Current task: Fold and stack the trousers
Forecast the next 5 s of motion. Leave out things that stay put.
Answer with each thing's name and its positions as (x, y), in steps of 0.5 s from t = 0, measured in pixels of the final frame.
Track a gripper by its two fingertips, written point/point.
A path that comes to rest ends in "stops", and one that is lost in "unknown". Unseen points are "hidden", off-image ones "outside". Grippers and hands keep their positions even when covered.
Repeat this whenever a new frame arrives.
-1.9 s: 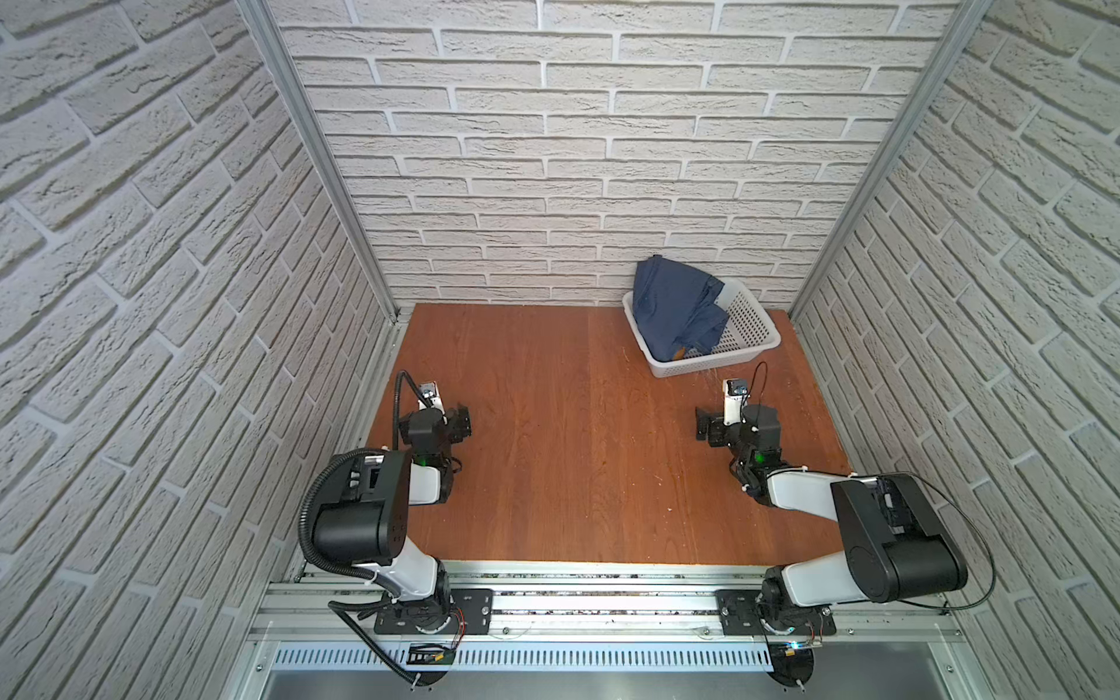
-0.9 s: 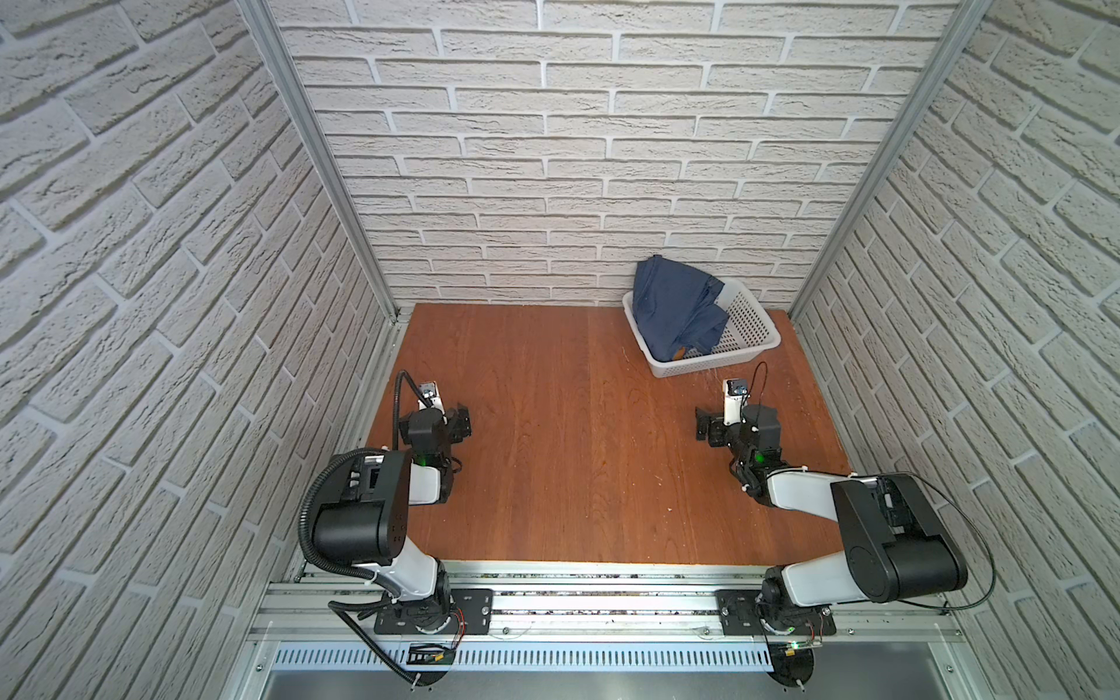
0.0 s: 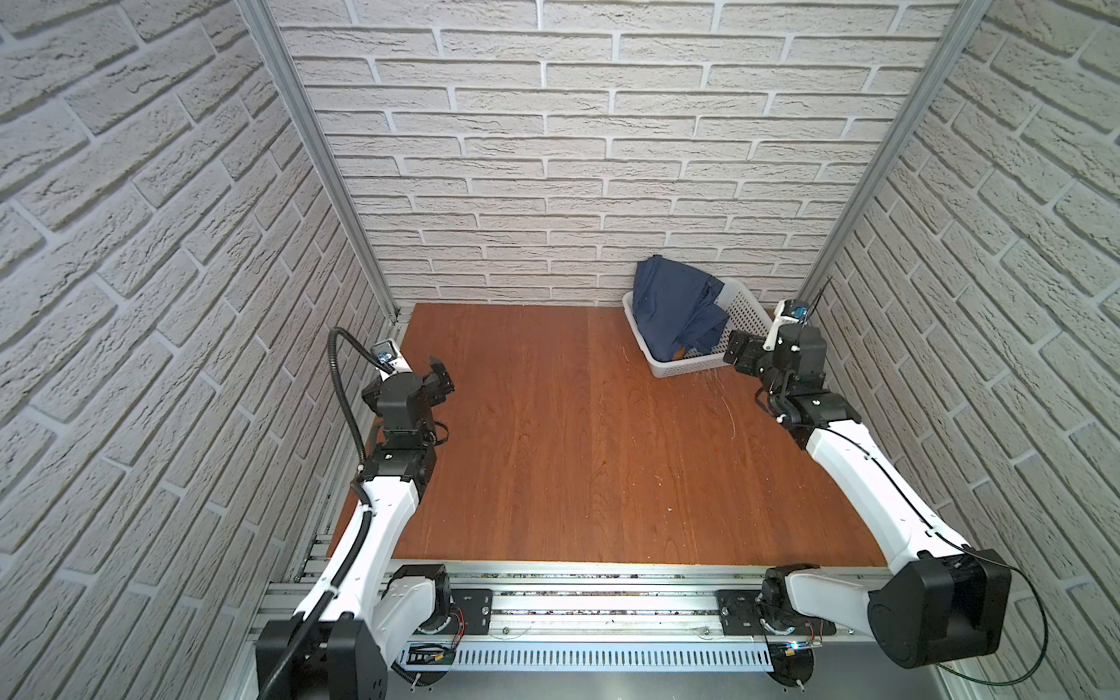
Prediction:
blue denim trousers: (675, 308) (675, 308) (675, 308) (675, 308) (674, 308) (667, 304) (658, 264) (619, 294) (616, 369) (603, 424) (594, 441)
robot's left gripper: (384, 379)/(428, 358) (463, 412)/(509, 398) (494, 420)/(539, 409) (526, 400)/(568, 395) (524, 396)/(565, 389) (525, 400)/(566, 393) (510, 406)/(551, 395) (487, 412)/(528, 399) (468, 422)/(510, 406) (489, 432)/(531, 420) (580, 426)/(625, 429)
robot's right gripper: (733, 334)/(773, 346) (720, 368)/(760, 385) (703, 348)/(737, 366) (667, 327)/(692, 346) (658, 329)/(674, 345) (656, 320)/(657, 322) (660, 193)/(661, 194) (665, 150)/(666, 150) (611, 294)/(615, 294) (599, 391)/(630, 387) (714, 374)/(749, 386)

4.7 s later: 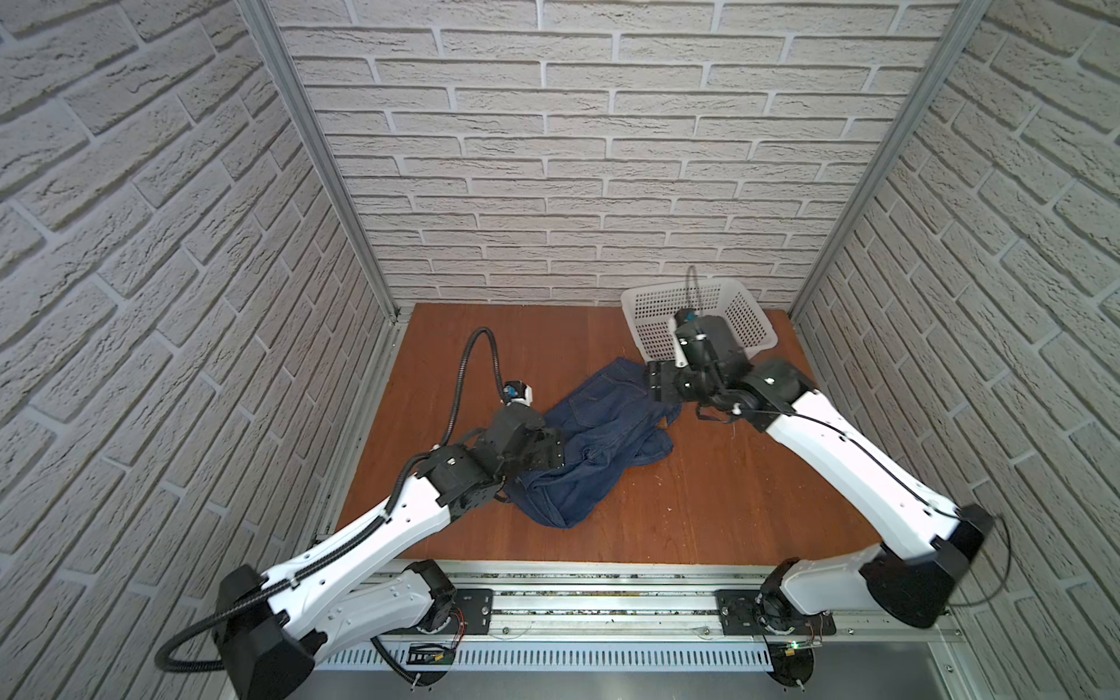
blue denim trousers: (595, 441) (594, 440) (592, 440) (591, 433) (591, 403) (592, 409) (602, 446) (636, 475) (633, 485) stops
robot's left gripper: (517, 438)/(561, 432) (586, 424)/(630, 428) (548, 449)/(592, 454) (523, 464)/(545, 465) (523, 419)/(523, 419) (511, 315)/(512, 315) (528, 433)/(532, 433) (483, 452)/(516, 448) (491, 447)/(524, 442) stops
robot's right gripper: (645, 376)/(681, 375) (706, 392)/(739, 406) (656, 398)/(682, 415) (650, 389)/(652, 391) (677, 360)/(678, 361) (704, 299)/(705, 300) (719, 408)/(721, 409) (750, 414)/(778, 434) (726, 404)/(754, 423) (718, 413)/(747, 431) (713, 424)/(743, 441)

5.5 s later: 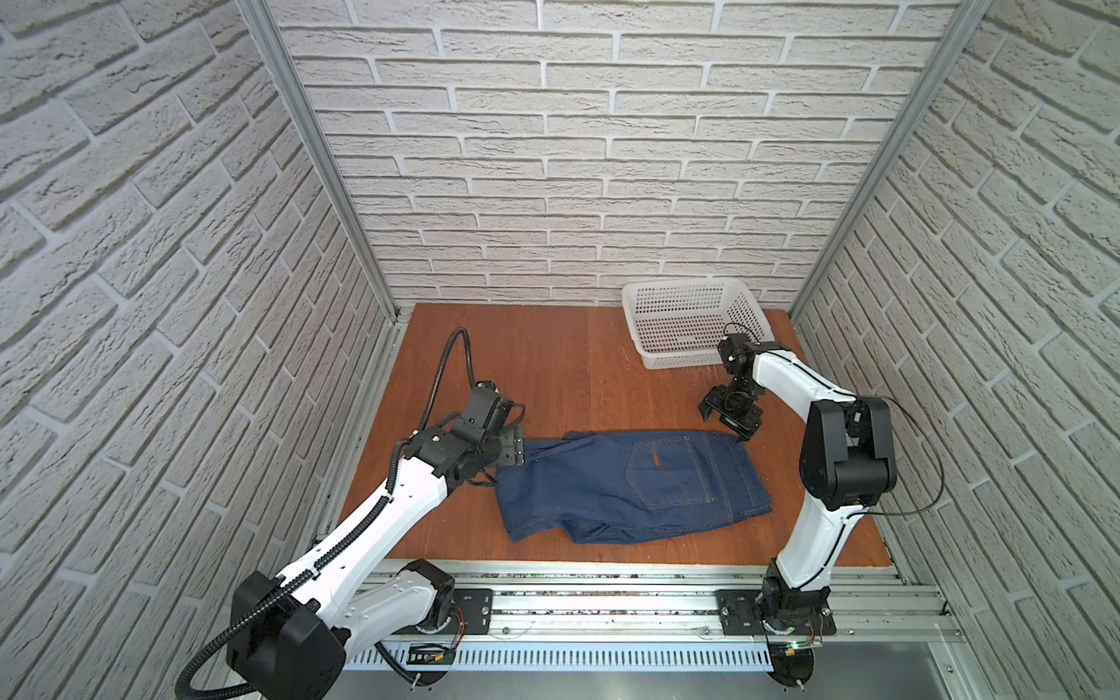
blue denim trousers: (633, 485) (633, 485) (635, 482) (639, 475) (635, 466) (615, 454) (595, 441) (590, 455) (606, 454) stops
robot's left gripper: (480, 445)/(517, 439) (473, 447)/(510, 441) (471, 447)/(508, 442) (482, 462)/(521, 457) (514, 482)/(550, 476) (547, 475)/(553, 474) (502, 341)/(504, 341) (476, 446)/(504, 441) (437, 450)/(469, 431) (441, 410)/(460, 394) (457, 396)/(465, 389)
robot's right gripper: (707, 421)/(735, 441) (707, 432)/(730, 449) (730, 428)/(731, 428) (765, 402)/(766, 403) (778, 398)/(779, 400) (773, 400)/(774, 401) (759, 369)/(759, 370) (756, 395)/(757, 396) (791, 427)/(792, 429) (779, 425)/(780, 426) (774, 419)/(775, 420)

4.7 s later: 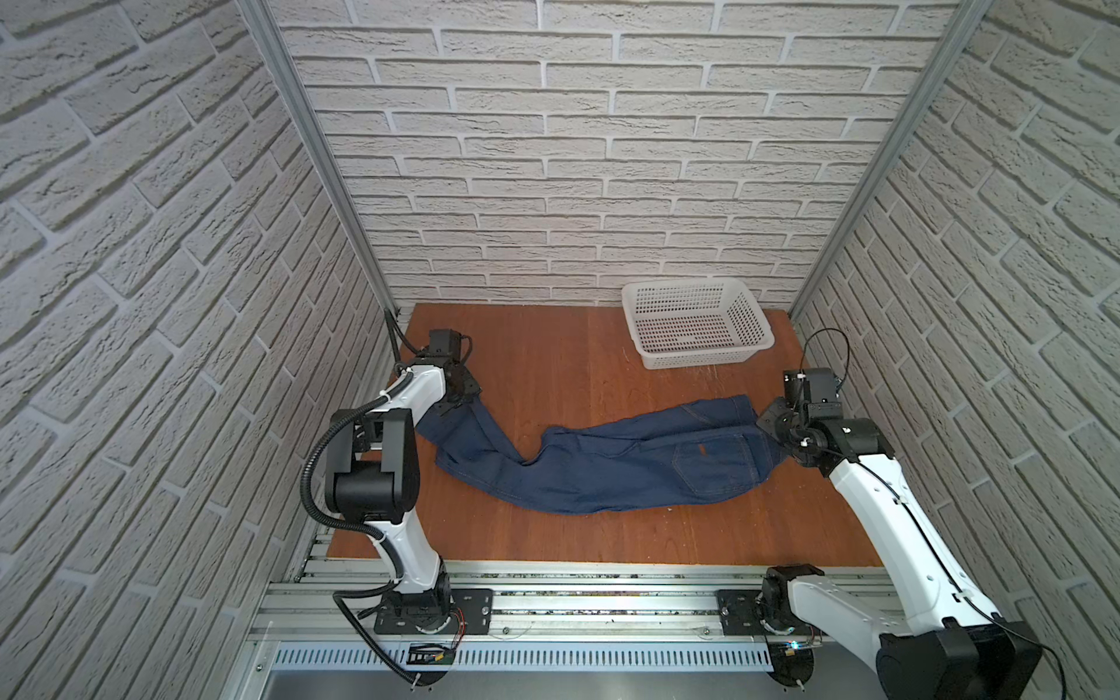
blue denim trousers: (605, 453) (601, 452) (582, 426) (578, 428) (592, 410) (605, 411) (617, 425) (623, 445) (622, 458) (621, 469) (621, 469)
robot's left gripper: (449, 405)/(468, 390) (446, 394)/(446, 394) (342, 341)/(342, 341) (347, 385)/(347, 385) (380, 354)/(380, 354) (354, 308)/(354, 308) (374, 448)/(374, 448) (374, 485)/(374, 484) (363, 501)/(373, 465) (405, 445)/(424, 417) (425, 444)/(439, 425)
robot's right gripper: (776, 422)/(777, 423) (775, 418)/(776, 419) (799, 392)/(800, 393) (806, 390)/(807, 391) (779, 372)/(780, 373) (819, 303)/(819, 304) (812, 438)/(813, 439) (825, 481)/(830, 487) (826, 471)/(848, 504) (743, 431)/(761, 452) (723, 433)/(739, 451)

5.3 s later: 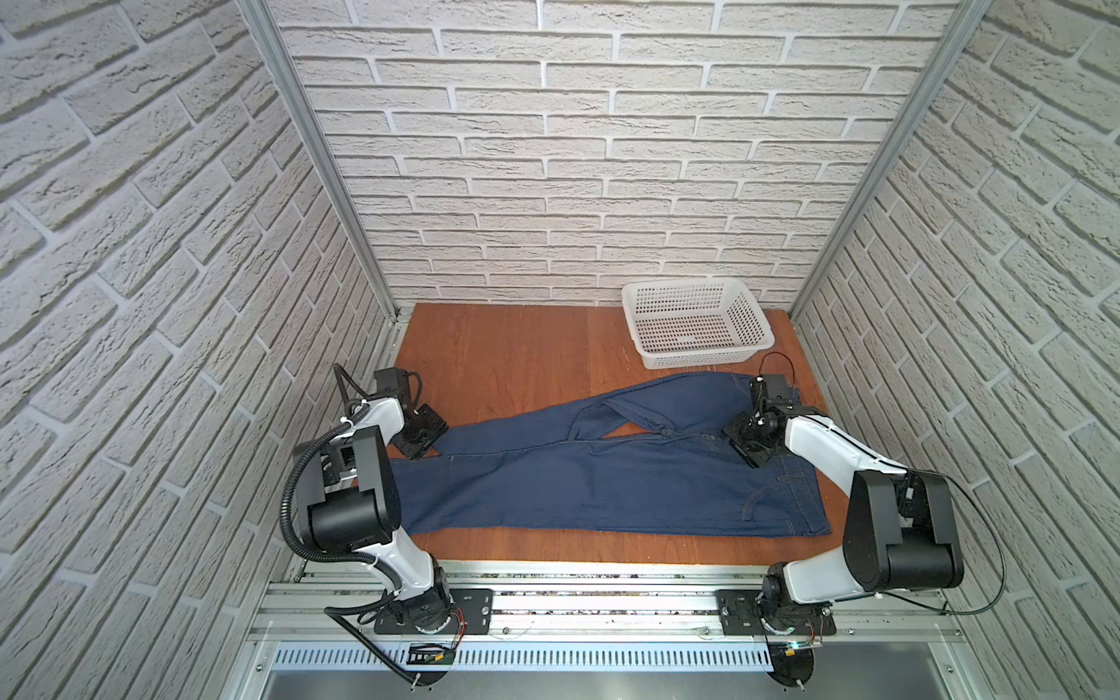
robot's left gripper: (431, 448)/(444, 431) (438, 440)/(438, 440) (408, 346)/(409, 345) (462, 361)/(462, 361) (549, 418)/(578, 411) (512, 397)/(536, 389) (531, 427)/(553, 417) (526, 436)/(550, 426) (531, 438)/(550, 431) (547, 428)/(547, 428) (532, 491)/(557, 488)

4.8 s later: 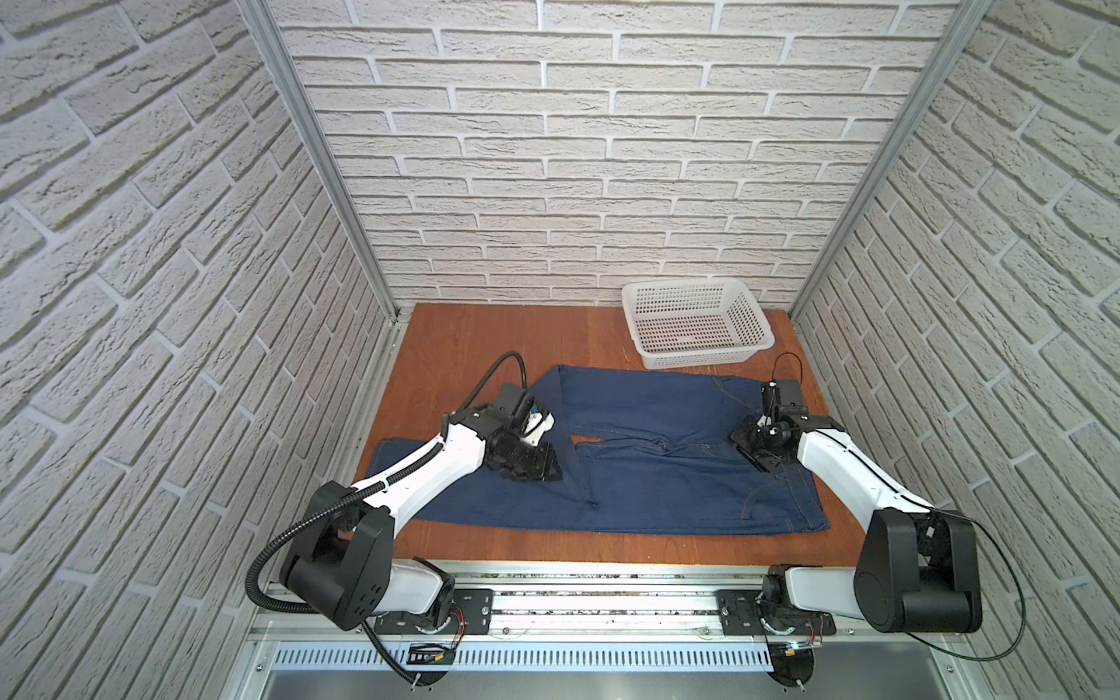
robot's left gripper: (548, 473)/(561, 471) (535, 474)/(563, 473) (570, 503)/(596, 513) (571, 507)/(595, 517) (574, 502)/(575, 503) (498, 380)/(498, 380) (442, 365)/(442, 365) (421, 337)/(421, 337) (399, 338)/(430, 337) (440, 364)/(469, 358) (447, 387)/(470, 381)
robot's right gripper: (727, 439)/(745, 455) (728, 439)/(745, 455) (729, 438)/(746, 453) (730, 441)/(748, 457) (732, 441)/(750, 456) (737, 414)/(755, 429) (734, 391)/(752, 405) (737, 387)/(754, 401) (765, 379)/(783, 395) (769, 388)/(784, 403) (774, 392)/(785, 403)

